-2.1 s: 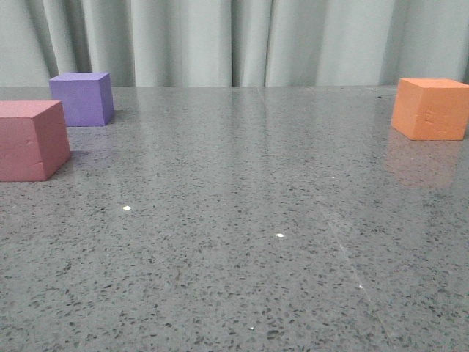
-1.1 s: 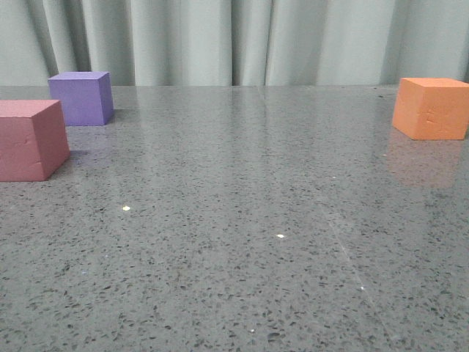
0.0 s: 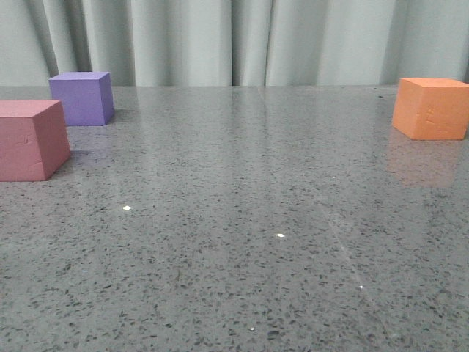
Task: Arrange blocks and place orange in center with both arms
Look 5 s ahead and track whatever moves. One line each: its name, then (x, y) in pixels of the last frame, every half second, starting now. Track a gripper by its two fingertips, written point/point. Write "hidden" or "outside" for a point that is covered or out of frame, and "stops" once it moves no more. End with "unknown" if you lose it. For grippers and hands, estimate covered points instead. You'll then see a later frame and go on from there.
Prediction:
orange block: (431, 109) (431, 109) (431, 109) (431, 109) (431, 109) (420, 87) (401, 52) (322, 58) (243, 97) (240, 109) (237, 118)
robot's right gripper: outside outside outside (438, 23)/outside (415, 70)/outside (407, 98)/(455, 96) (395, 52)/(437, 52) (285, 32)/(328, 39) (227, 81)/(270, 87) (225, 99)/(267, 105) (215, 101)/(270, 108)

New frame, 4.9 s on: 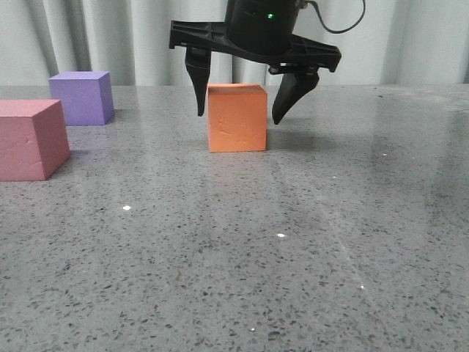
robot's left gripper: outside outside outside outside outside outside outside outside (199, 42)/(260, 33) (204, 77)/(261, 71) (208, 96)/(265, 92)
robot's right gripper: (216, 105)/(272, 112) (211, 10)/(270, 23) outside outside outside outside outside outside outside outside outside

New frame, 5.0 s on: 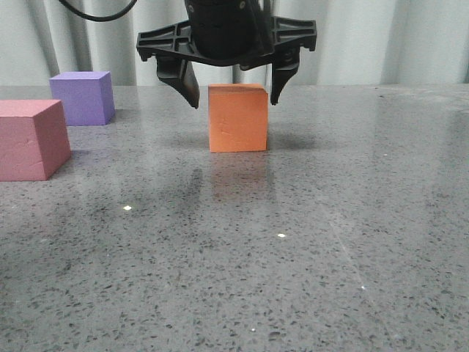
orange block: (237, 118) (234, 117) (162, 87) (91, 56) (30, 34) (35, 37) (37, 51) (48, 77) (55, 94) (49, 100) (54, 106)
robot's left gripper: (208, 96)/(265, 92) (219, 102)/(255, 99) outside outside (10, 14)/(53, 13) (19, 16)/(60, 15) (22, 33)/(62, 31) (40, 63)/(77, 62) (49, 83)/(85, 82) (40, 84)/(77, 82) (47, 95)/(83, 93)

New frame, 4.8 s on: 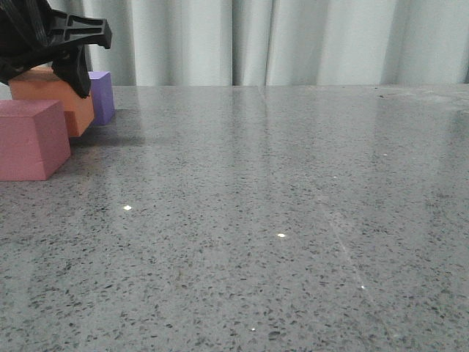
orange block: (52, 102) (57, 113) stops
robot's left gripper: (44, 87)/(80, 85) (49, 101)/(85, 98) (45, 103)/(95, 100) (15, 57)/(72, 53) outside outside outside outside outside outside outside

